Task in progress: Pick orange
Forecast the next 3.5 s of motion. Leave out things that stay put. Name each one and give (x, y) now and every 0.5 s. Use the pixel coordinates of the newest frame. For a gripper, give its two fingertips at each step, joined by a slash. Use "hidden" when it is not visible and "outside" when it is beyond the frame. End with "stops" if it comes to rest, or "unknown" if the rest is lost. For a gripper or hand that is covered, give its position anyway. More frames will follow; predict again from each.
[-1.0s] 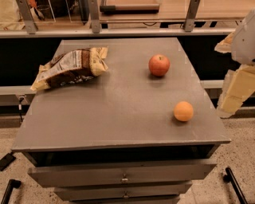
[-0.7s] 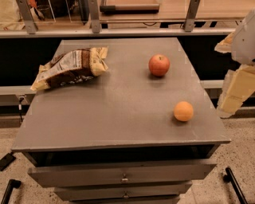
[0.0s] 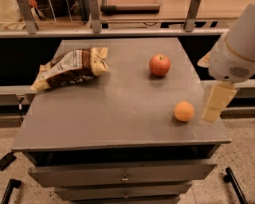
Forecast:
orange: (184, 111) (184, 111) (184, 111) (184, 111) (184, 111) (184, 111) (187, 99) (190, 88)
robot gripper: (204, 123)/(199, 64) (193, 132)/(187, 76) (189, 138)/(183, 84) (186, 130)/(182, 92) (183, 122)/(180, 100) (183, 122)/(181, 100) (187, 111)/(184, 87) (190, 101)/(187, 76)

